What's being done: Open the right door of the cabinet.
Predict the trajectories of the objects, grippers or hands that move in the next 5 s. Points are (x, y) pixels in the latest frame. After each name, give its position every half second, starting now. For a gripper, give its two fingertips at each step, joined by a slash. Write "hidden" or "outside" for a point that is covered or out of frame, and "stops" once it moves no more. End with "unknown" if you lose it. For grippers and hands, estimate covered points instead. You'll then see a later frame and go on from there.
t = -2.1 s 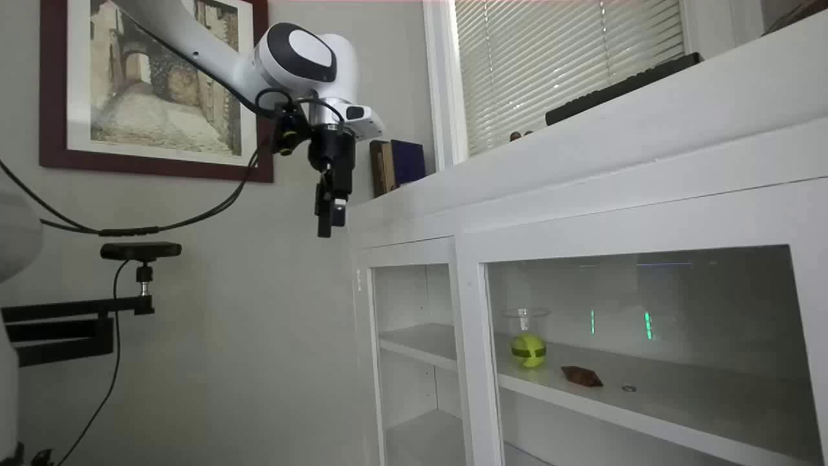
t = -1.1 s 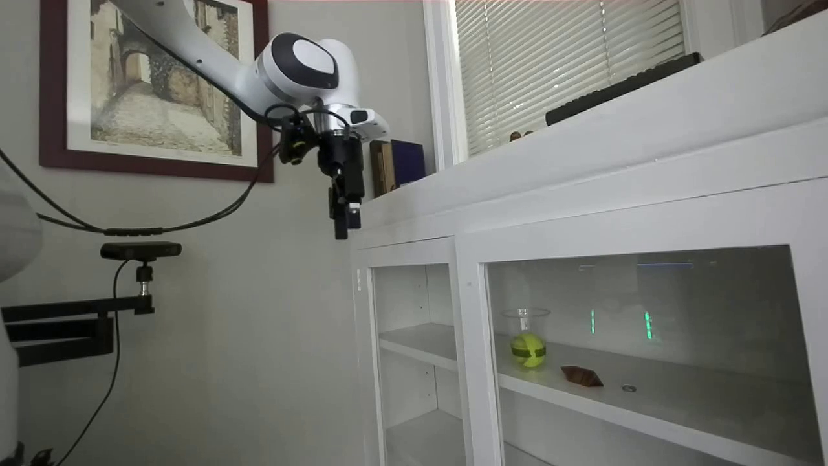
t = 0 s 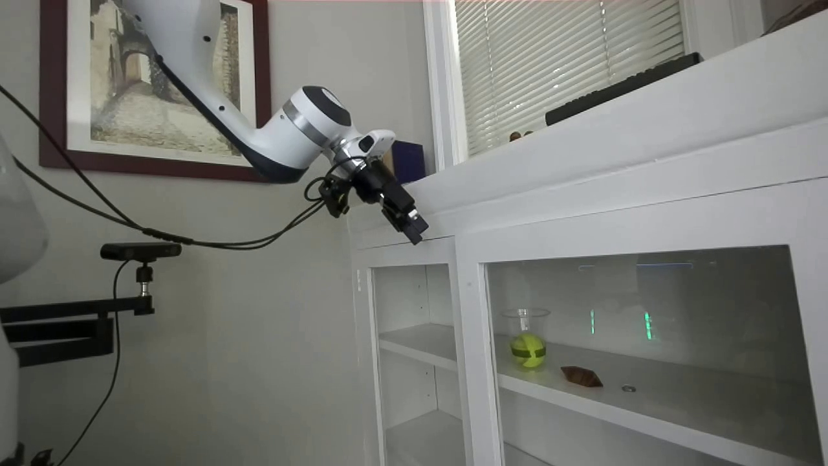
white-framed glass cabinet door: (651, 337) (651, 337) (651, 337) (651, 337) (651, 337) (651, 337) (651, 337) (651, 337) (648, 337) (637, 337) (621, 337)
gripper: (424, 230)/(419, 240) (438, 223)/(435, 232) (438, 227)/(435, 236) (445, 231)/(442, 240) (453, 238)/(451, 247) (454, 243)/(451, 250) (458, 241)/(454, 248) (459, 241)/(455, 248) (450, 240)/(450, 247) (421, 239)/(430, 248) (371, 232)/(393, 247)

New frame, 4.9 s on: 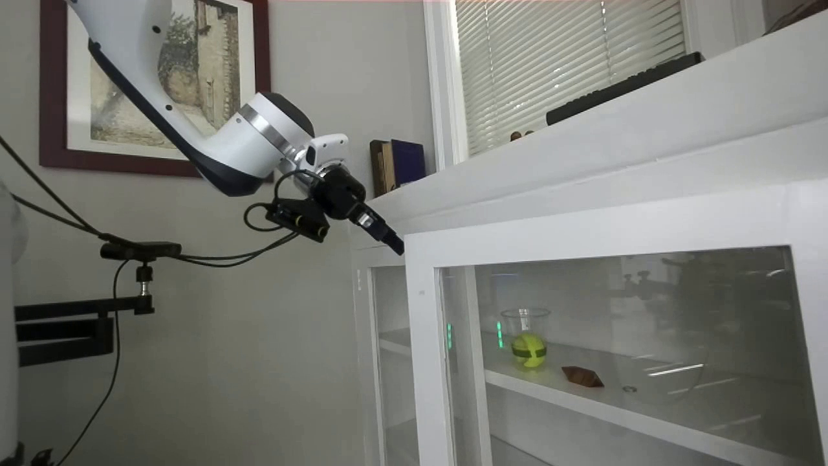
white-framed glass cabinet door: (625, 337) (612, 337) (606, 335) (604, 335) (600, 335) (594, 335) (586, 335) (577, 334) (561, 333) (544, 329) (526, 325)
gripper: (384, 235)/(404, 248) (339, 238)/(359, 252) (362, 244)/(362, 252) (388, 260)/(373, 264) (387, 261)/(368, 268) (380, 250)/(362, 262) (387, 244)/(370, 259) (394, 244)/(380, 260) (398, 228)/(389, 254) (389, 219)/(389, 251) (370, 208)/(383, 248)

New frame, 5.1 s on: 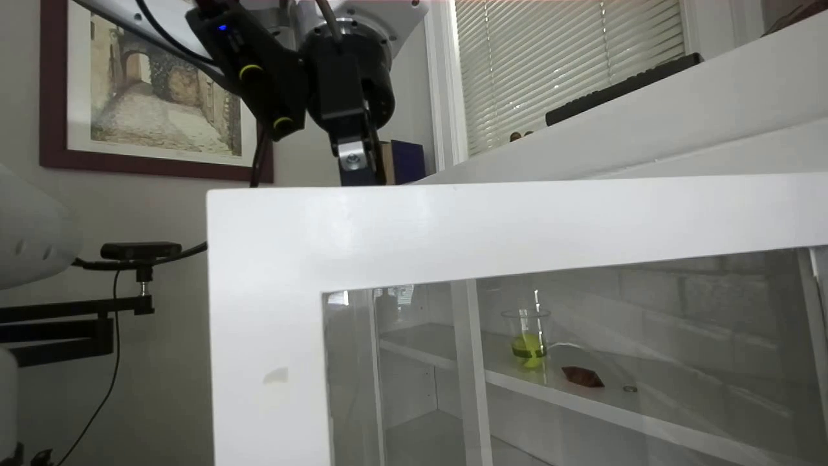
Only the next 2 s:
gripper: (363, 204)/(381, 246) (326, 172)/(370, 231) (305, 130)/(363, 208) (371, 133)/(382, 189) (397, 174)/(387, 195)

